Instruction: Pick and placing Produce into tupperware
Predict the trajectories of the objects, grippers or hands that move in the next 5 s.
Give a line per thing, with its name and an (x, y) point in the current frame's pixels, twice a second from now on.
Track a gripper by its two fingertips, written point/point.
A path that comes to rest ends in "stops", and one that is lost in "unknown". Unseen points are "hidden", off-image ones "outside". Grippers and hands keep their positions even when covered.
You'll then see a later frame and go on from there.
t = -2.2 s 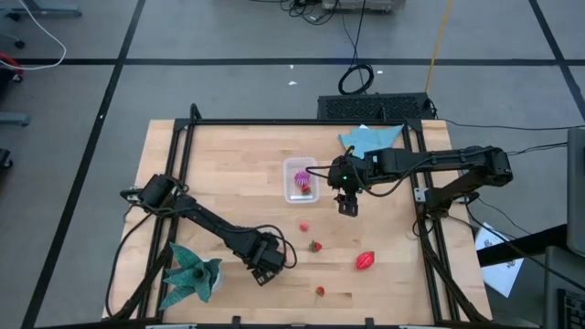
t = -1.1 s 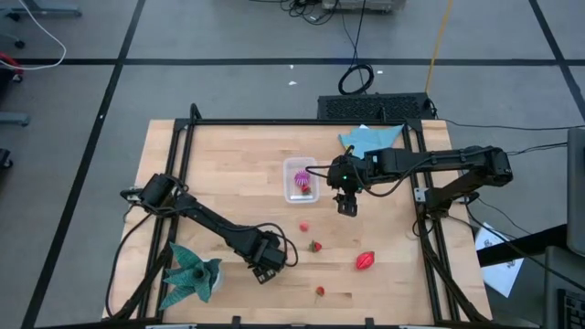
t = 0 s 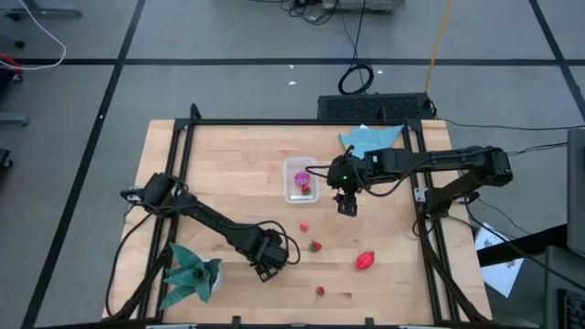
robot's left gripper: (256, 248)/(264, 263) (257, 249)/(265, 264) (257, 250)/(263, 262) (258, 249)/(264, 261) (271, 221)/(277, 234) (291, 176)/(297, 188) (295, 172)/(301, 183) (296, 175)/(302, 186) (296, 180)/(302, 190) stops
robot's right gripper: (333, 198)/(334, 185) (333, 198)/(334, 185) (333, 198)/(334, 185) (333, 198)/(334, 185) (333, 198)/(334, 185) (333, 198)/(335, 185) (333, 197)/(334, 183) (333, 190)/(335, 177) (333, 184)/(335, 171) stops

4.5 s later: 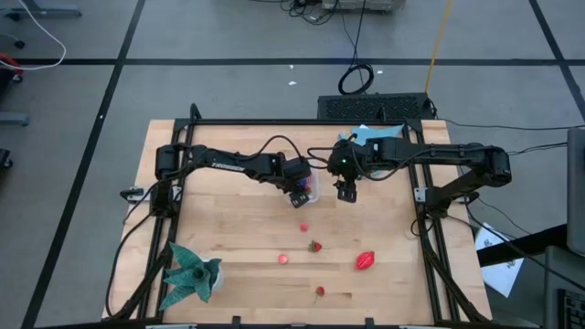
robot's left gripper: (296, 181)/(302, 191) (298, 177)/(306, 191) (294, 163)/(303, 179) (267, 154)/(277, 171) (261, 165)/(269, 183) stops
robot's right gripper: (333, 184)/(335, 171) (333, 184)/(335, 171) (333, 184)/(335, 171) (333, 213)/(333, 200) (349, 260)/(348, 246) (363, 260)/(361, 245) (369, 263)/(363, 250) (370, 264)/(362, 251) (367, 265)/(360, 252) (365, 264)/(358, 249) (370, 265)/(361, 250)

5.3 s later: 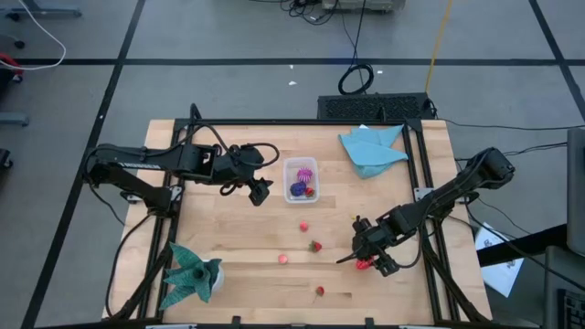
large red oval toy fruit: (365, 261) (364, 261) (364, 260) (365, 260) (364, 259) (361, 258) (357, 257) (328, 222) (303, 188) (296, 180) (296, 177)
robot's left gripper: (262, 167)/(273, 182) (262, 167)/(273, 182) (262, 167)/(273, 182) (262, 167)/(273, 182) (262, 167)/(273, 182) (262, 167)/(273, 182) (262, 167)/(273, 182) (262, 166)/(272, 181) (254, 140)/(265, 155) (234, 118)/(248, 131) (235, 118)/(248, 132)
robot's right gripper: (369, 266)/(360, 251) (367, 267)/(358, 252) (366, 267)/(358, 252) (369, 266)/(360, 251) (369, 266)/(360, 251) (367, 264)/(360, 252) (361, 263)/(354, 250) (335, 239)/(329, 225) (302, 193)/(300, 178) (292, 187)/(291, 174) (295, 183)/(295, 171)

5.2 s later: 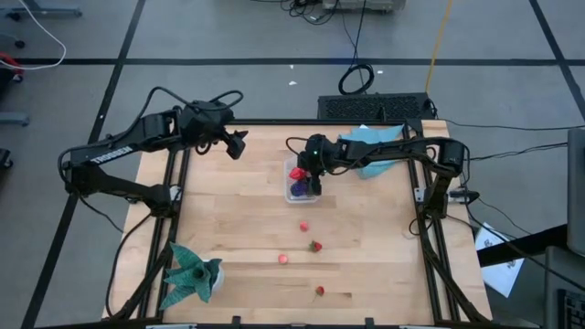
robot's left gripper: (235, 118)/(248, 132) (235, 118)/(248, 132) (235, 118)/(248, 132) (235, 118)/(248, 132) (235, 117)/(248, 131) (235, 117)/(247, 131) (235, 117)/(247, 131) (235, 117)/(247, 131) (235, 119)/(248, 133) (252, 152)/(262, 168) (290, 200)/(294, 219)
robot's right gripper: (297, 181)/(297, 169) (300, 179)/(300, 166) (301, 177)/(300, 165) (299, 181)/(298, 168) (300, 185)/(299, 172) (300, 185)/(299, 173) (300, 186)/(299, 173) (301, 177)/(301, 162) (304, 172)/(304, 154) (351, 195)/(352, 176) (356, 200)/(356, 181)

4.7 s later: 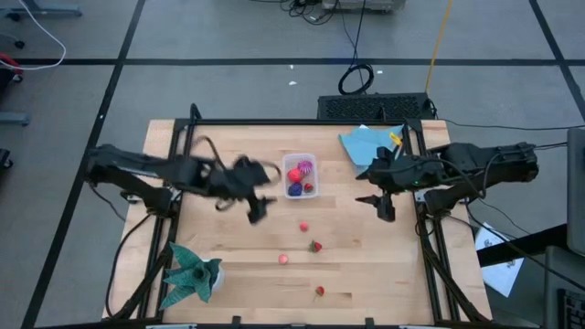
robot's left gripper: (270, 180)/(277, 198) (293, 204)/(298, 222) (298, 213)/(302, 230) (298, 209)/(303, 225) (299, 208)/(304, 224) (299, 210)/(305, 227) (300, 215)/(305, 231) (302, 214)/(307, 230) (302, 216)/(306, 230) (304, 220)/(306, 228) (304, 220)/(306, 227)

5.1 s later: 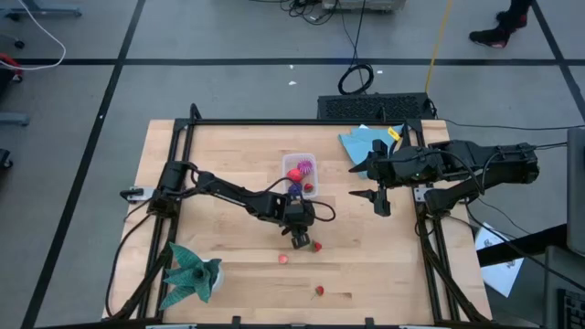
robot's left gripper: (304, 220)/(306, 227) (303, 194)/(305, 202) (304, 177)/(307, 183) (307, 182)/(309, 188) (306, 184)/(309, 190) (304, 178)/(310, 188) (314, 170)/(320, 183) (294, 218)/(298, 235) (287, 246)/(292, 261) (280, 245)/(285, 260) (278, 248)/(283, 263)

